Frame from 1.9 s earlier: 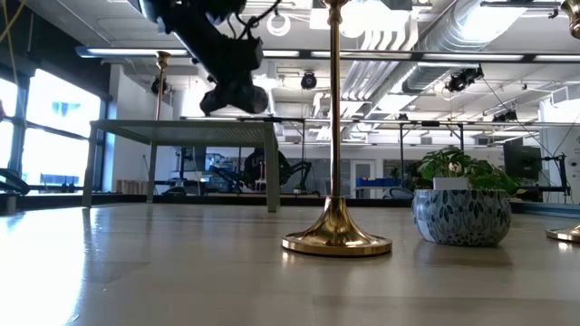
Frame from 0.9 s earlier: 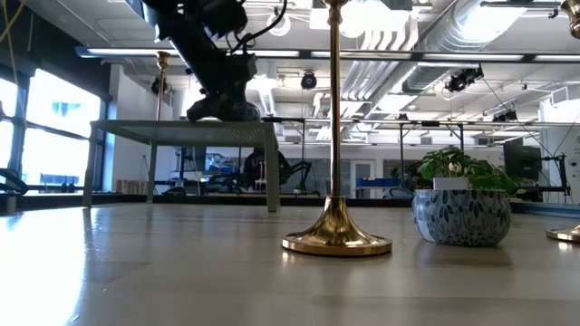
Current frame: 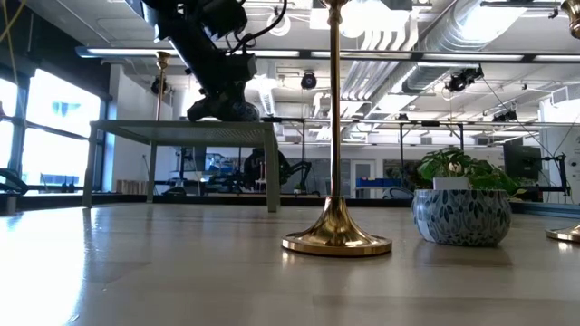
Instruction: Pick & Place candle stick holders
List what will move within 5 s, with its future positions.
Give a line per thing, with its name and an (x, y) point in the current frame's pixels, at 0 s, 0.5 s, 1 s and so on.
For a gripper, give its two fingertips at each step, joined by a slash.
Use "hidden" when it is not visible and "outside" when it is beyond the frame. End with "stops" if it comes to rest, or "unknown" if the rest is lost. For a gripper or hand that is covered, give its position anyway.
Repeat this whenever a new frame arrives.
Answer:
robot's left gripper: (247, 119)/(242, 127) (244, 120)/(238, 128) (240, 120)/(233, 126) stops

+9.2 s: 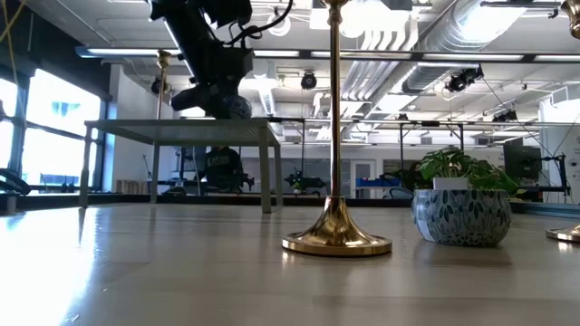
robot's left gripper: (237, 116)/(229, 123) (234, 113)/(226, 121) (232, 109)/(219, 122) (228, 105)/(214, 122) (225, 102)/(209, 120) (222, 87)/(206, 103) (203, 84)/(186, 100) (222, 100)/(202, 108) (228, 71)/(207, 49) (226, 52)/(207, 32) outside

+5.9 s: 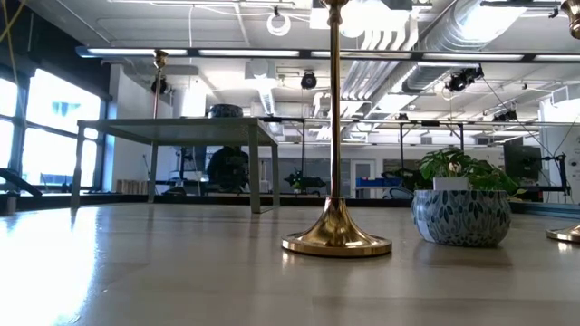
robot's left gripper: outside outside (136, 2)/outside outside outside (147, 7)/outside (143, 9)/outside (143, 14)/outside stops
robot's right gripper: outside outside/(497, 0) outside/(510, 11) outside/(500, 16) outside/(491, 13) outside outside outside outside outside outside

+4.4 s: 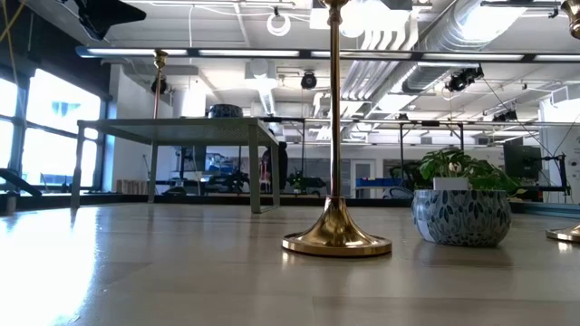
gold candlestick holder: (578, 127) (578, 127) (578, 127) (578, 127) (575, 119) (480, 63) (333, 14) (255, 2) (240, 1) stops
robot's left gripper: (144, 15)/outside (144, 16)/outside (145, 14)/outside (145, 8)/outside (145, 7)/outside outside outside outside outside outside outside

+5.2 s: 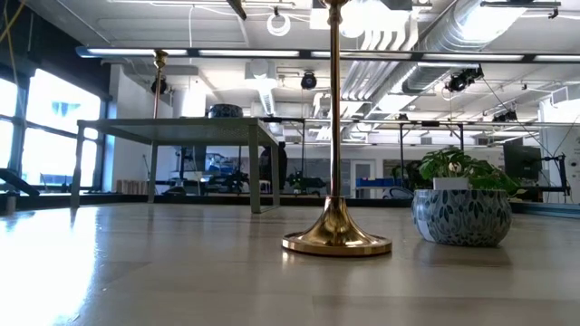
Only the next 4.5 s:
gold candlestick holder: (236, 2) (236, 2) (234, 2) (232, 3) hidden hidden hidden (104, 33) (110, 33) (116, 36)
robot's left gripper: outside outside outside outside outside outside outside (115, 24)/(116, 23) (122, 28)/(123, 28) (134, 27)/(134, 26)

